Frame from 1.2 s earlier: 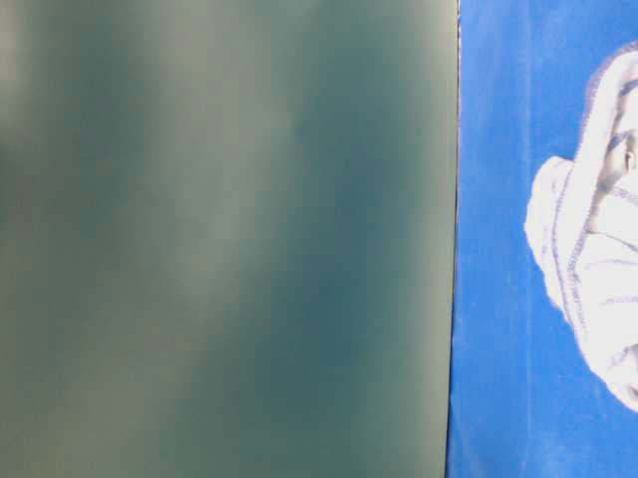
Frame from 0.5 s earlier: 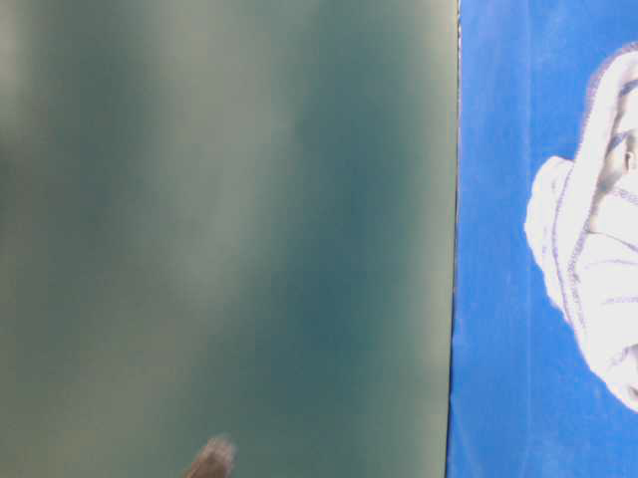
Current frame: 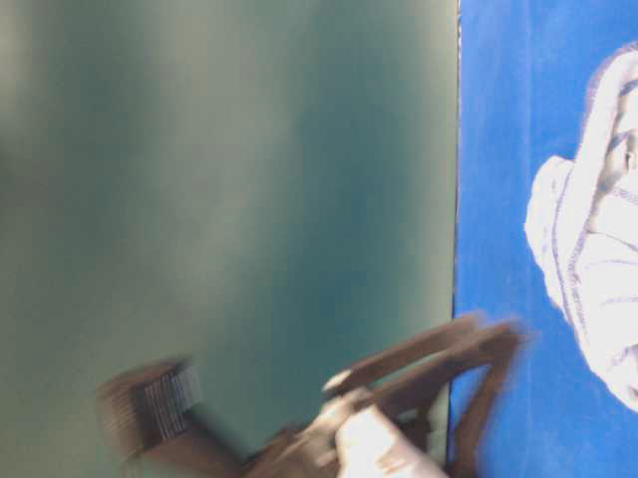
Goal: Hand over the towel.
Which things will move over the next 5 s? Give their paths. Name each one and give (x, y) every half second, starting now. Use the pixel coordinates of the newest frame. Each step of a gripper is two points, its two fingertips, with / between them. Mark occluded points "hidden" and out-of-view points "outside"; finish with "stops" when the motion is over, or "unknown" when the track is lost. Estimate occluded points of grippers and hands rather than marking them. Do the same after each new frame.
white towel with blue stripes: (596, 235) (549, 224) (467, 205) (359, 226) (251, 248) (165, 265) (170, 263) (174, 262) (173, 244) (250, 225) (440, 278)
left gripper: (528, 330)/(480, 317) (552, 299)/(518, 295) (411, 304)/(397, 293) (295, 314)/(283, 304) (178, 325)/(169, 315) (80, 337)/(73, 328) (57, 356)/(48, 348) (34, 375)/(24, 368) (16, 390)/(4, 384) outside outside
right gripper: outside outside outside outside outside (128, 219)/(151, 193) (130, 230)/(148, 210) (133, 240)/(144, 227) (129, 229)/(136, 222) (201, 210)/(208, 203) (420, 265)/(422, 257)

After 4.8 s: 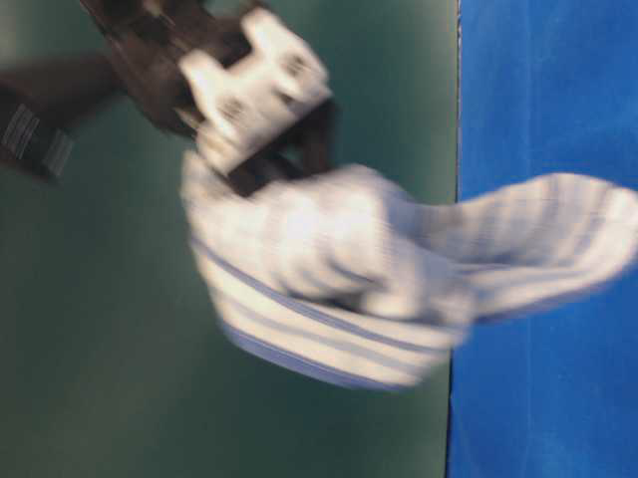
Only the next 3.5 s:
white towel with blue stripes: (384, 271) (523, 289) (527, 285) (568, 323) stops
right gripper: (334, 271)/(339, 263) (548, 257)/(545, 249) (560, 250)/(548, 241) (382, 247)/(392, 232) (151, 134)/(165, 124) (109, 96)/(128, 91) outside outside

